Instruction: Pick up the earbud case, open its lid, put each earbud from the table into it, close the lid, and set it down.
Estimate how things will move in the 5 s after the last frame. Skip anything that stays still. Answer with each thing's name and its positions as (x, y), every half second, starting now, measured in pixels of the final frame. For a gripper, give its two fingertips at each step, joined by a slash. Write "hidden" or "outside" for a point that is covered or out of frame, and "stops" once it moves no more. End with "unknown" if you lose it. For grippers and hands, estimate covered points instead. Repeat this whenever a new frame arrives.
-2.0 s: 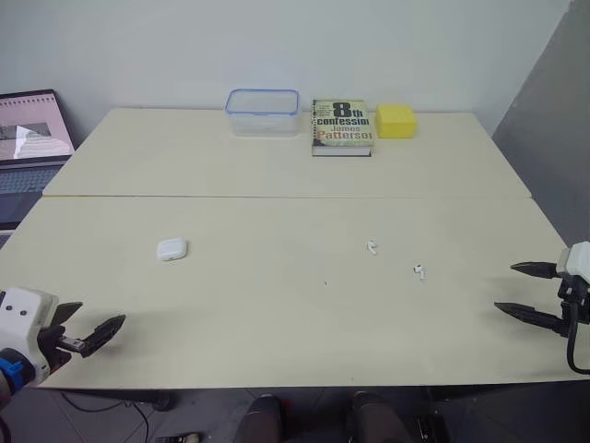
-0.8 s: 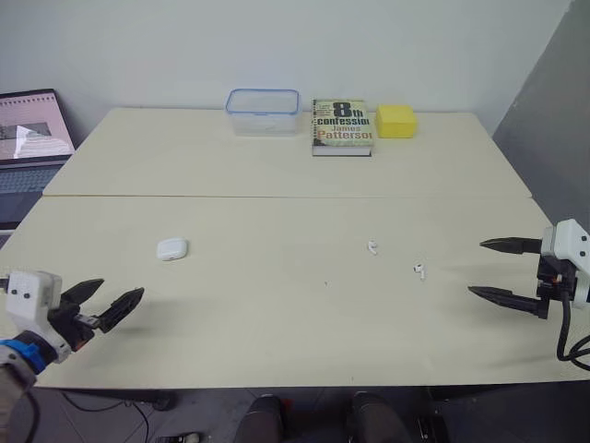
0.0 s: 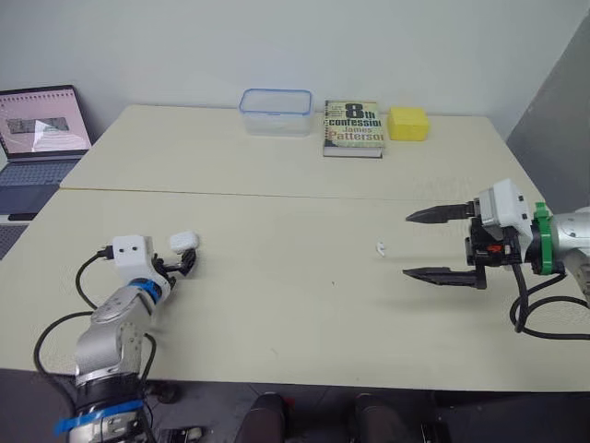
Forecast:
white earbud case: (183, 242) (188, 239) (191, 237) (235, 249) (279, 261) (324, 272) (338, 274) (341, 274) (346, 276) (352, 278) (354, 281)
left gripper: (159, 243)/(193, 249) (171, 239)/(205, 241) (181, 235)/(216, 237) (227, 243)/(255, 254) (272, 251)/(295, 272) (318, 258)/(335, 289) (336, 256)/(343, 295) (340, 256)/(347, 296) (338, 260)/(347, 300) (335, 265)/(346, 306) (336, 266)/(347, 307)
right gripper: (406, 219)/(402, 271) (391, 219)/(393, 270) (389, 217)/(392, 269) (386, 223)/(385, 271) (382, 230)/(379, 273) (379, 236)/(372, 275) (352, 269)/(344, 290) (344, 278)/(337, 290) (348, 276)/(344, 289) (355, 272)/(352, 290) (358, 272)/(357, 292)

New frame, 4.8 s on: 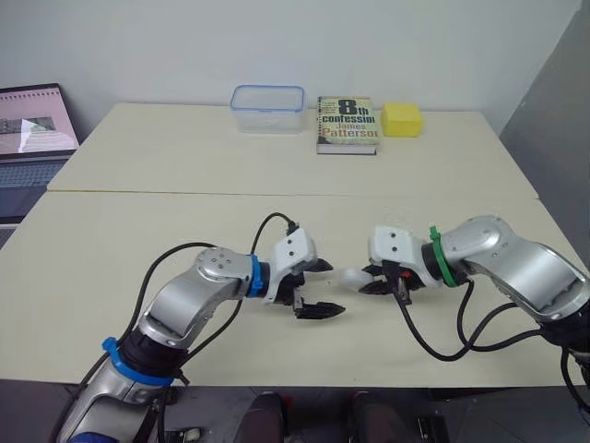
white earbud case: (356, 280) (352, 283) (350, 284) (346, 281) (340, 279) (337, 279) (337, 282) (316, 258) (294, 234) (284, 226) (284, 227)
left gripper: (334, 269)/(346, 309) (338, 263)/(350, 304) (343, 271)/(352, 297) (342, 275)/(350, 293) (338, 275)/(346, 291) (334, 276)/(344, 292) (332, 281)/(343, 298) (313, 260)/(324, 273) (293, 239)/(305, 247) (284, 233)/(295, 239) (284, 234)/(296, 240)
right gripper: (360, 270)/(358, 291) (356, 274)/(355, 294) (355, 274)/(354, 294) (364, 264)/(369, 297) (360, 248)/(368, 294) (341, 236)/(343, 283) (345, 228)/(345, 274) (408, 248)/(401, 293) (471, 269)/(457, 312) (447, 252)/(424, 284) (391, 229)/(363, 250)

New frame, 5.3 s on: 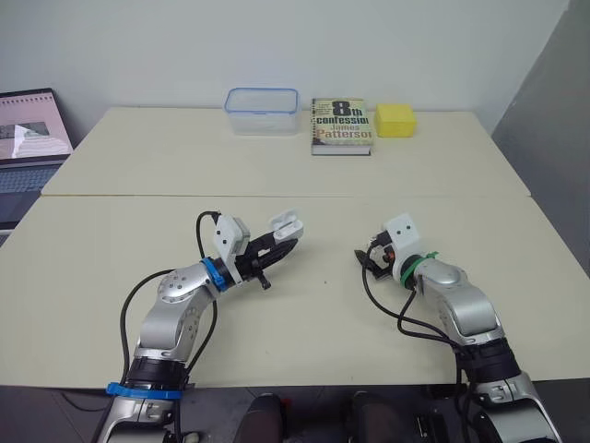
white earbud case: (287, 226) (289, 225) (291, 238) (292, 244) (293, 244) (296, 246) (296, 248) (298, 245) (306, 234) stops
white earbud: (372, 246) hidden (415, 305) (451, 325) (453, 324) (453, 324) (451, 322) (421, 298) (307, 221) (299, 224) (300, 228)
left gripper: (287, 233)/(299, 239) (289, 231)/(301, 238) (291, 243)/(302, 250) (291, 248)/(303, 256) (292, 249)/(304, 257) (295, 251)/(307, 260) (295, 253)/(306, 261) (298, 250)/(310, 257) (307, 239)/(320, 246) stops
right gripper: (381, 233)/(354, 250) (372, 244)/(362, 252) (413, 299)/(411, 310) (444, 317)/(448, 335) (443, 307)/(448, 337) (450, 305)/(451, 336) (446, 311)/(447, 333) (415, 292)/(416, 303) (308, 214)/(302, 223) (300, 217)/(292, 224) (301, 221)/(293, 229)

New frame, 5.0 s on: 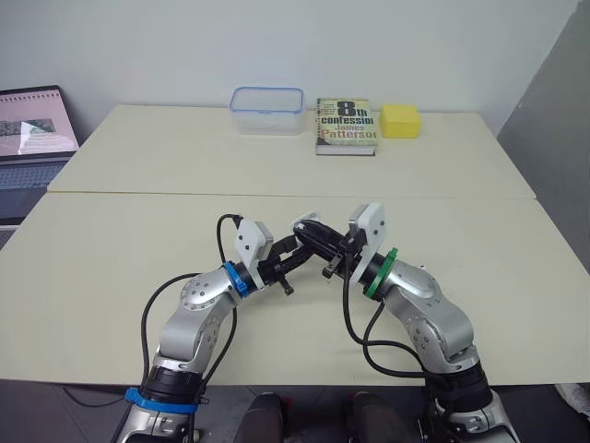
white earbud case: (307, 229) (306, 229) (308, 229) (308, 231) (308, 233) (310, 236) (310, 238) (309, 240) (307, 245) (306, 252) (306, 251)
white earbud: (300, 228) (302, 234) (303, 234) (303, 236) (304, 238) (305, 240) (306, 243) (304, 245) (303, 249) (301, 257) (301, 256)
white earbud: (422, 271) (422, 271) hidden hidden (422, 271) (422, 271) (423, 271) (421, 277) (430, 299) (460, 332) (463, 339)
left gripper: (307, 235)/(319, 243) (306, 234)/(319, 241) (307, 234)/(320, 241) (307, 236)/(319, 243) (307, 238)/(319, 245) (309, 240)/(321, 248) (309, 243)/(321, 250) (307, 245)/(319, 252) (306, 249)/(318, 257) (304, 257)/(317, 264) (304, 256)/(317, 263)
right gripper: (301, 221)/(293, 229) (302, 220)/(278, 244) (402, 224)/(381, 249) (453, 263)/(424, 288) (487, 290)/(453, 314) (459, 270)/(424, 290) (436, 260)/(406, 274) (423, 270)/(407, 278) (425, 294)/(422, 304) (449, 329)/(453, 341) (439, 305)/(449, 345)

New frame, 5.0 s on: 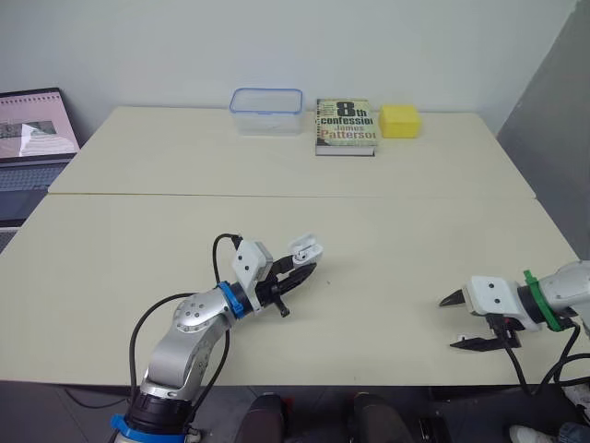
white earbud case: (306, 251) (308, 254) (308, 256) (311, 252) (316, 242) (315, 242) (315, 241) (316, 240) (318, 238) (324, 239) (329, 245)
white earbud: (301, 256) (304, 259) (304, 261) (306, 257) (311, 247) (311, 246) (312, 245) (312, 244) (313, 242) (319, 243) (324, 247)
white earbud: (463, 339) (464, 340) (460, 336) (427, 305) (342, 234) (320, 229) (323, 235) (324, 239) (325, 238) (331, 238) (336, 243)
left gripper: (304, 256)/(317, 263) (307, 259)/(319, 266) (306, 261)/(319, 268) (309, 257)/(321, 265) (314, 246)/(327, 255) (314, 246)/(327, 255) (314, 246)/(327, 254) (314, 245)/(327, 252) (316, 242)/(328, 250) (322, 243)/(335, 252) (326, 247)/(339, 258)
right gripper: (439, 305)/(449, 345) (456, 317)/(460, 356) (455, 327)/(457, 350) (424, 299)/(423, 312) (339, 227)/(334, 239) (318, 221)/(312, 232) (324, 226)/(316, 238) (333, 227)/(323, 245) (361, 205)/(349, 238) (348, 179)/(341, 204) (318, 218)/(317, 222)

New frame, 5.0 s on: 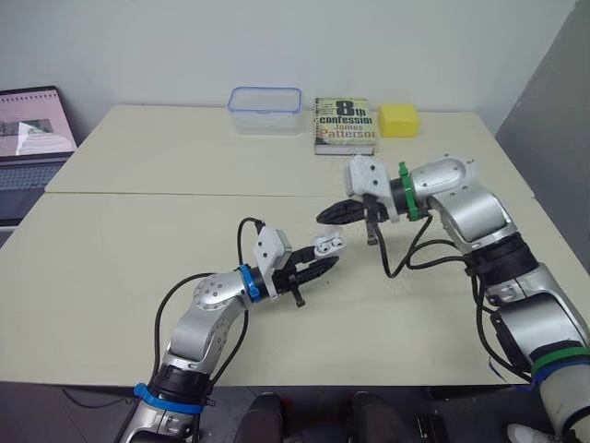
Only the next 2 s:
white earbud case: (329, 245) (330, 251) (336, 253) (345, 282) (339, 289)
left gripper: (326, 247)/(339, 258) (326, 250)/(339, 260) (332, 252)/(345, 263) (345, 281)/(352, 292) (314, 289)/(321, 312)
right gripper: (317, 217)/(316, 221) (323, 234)/(323, 237) (344, 238)/(344, 243) (383, 279)/(382, 283) (395, 282)/(394, 295)

